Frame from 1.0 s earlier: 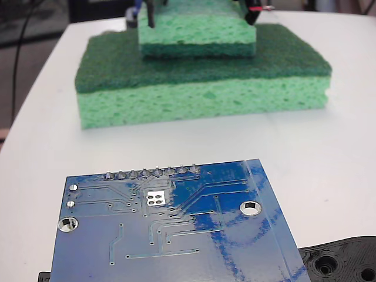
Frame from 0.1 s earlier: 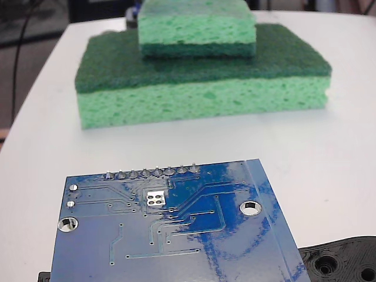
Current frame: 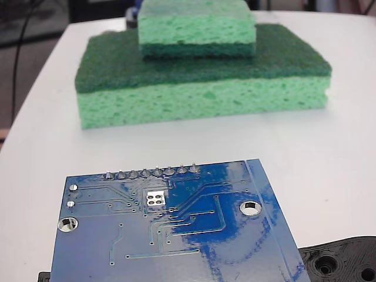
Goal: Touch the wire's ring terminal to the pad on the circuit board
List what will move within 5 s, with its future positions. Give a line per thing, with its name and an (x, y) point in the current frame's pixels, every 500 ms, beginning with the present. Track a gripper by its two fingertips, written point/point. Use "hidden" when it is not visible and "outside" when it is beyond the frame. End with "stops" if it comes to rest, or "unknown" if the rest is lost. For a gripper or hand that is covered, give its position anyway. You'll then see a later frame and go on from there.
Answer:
red wire with ring terminal: hidden hidden hidden (148, 16) (137, 109) (159, 141) (165, 160) (171, 134) (188, 68) (201, 16) hidden
black gripper: outside outside outside (23, 40)/(168, 20) (14, 92)/(157, 79) (28, 114)/(174, 104) (34, 127)/(177, 118) (40, 109)/(182, 99) (56, 65)/(196, 54) (70, 29)/(207, 18) outside

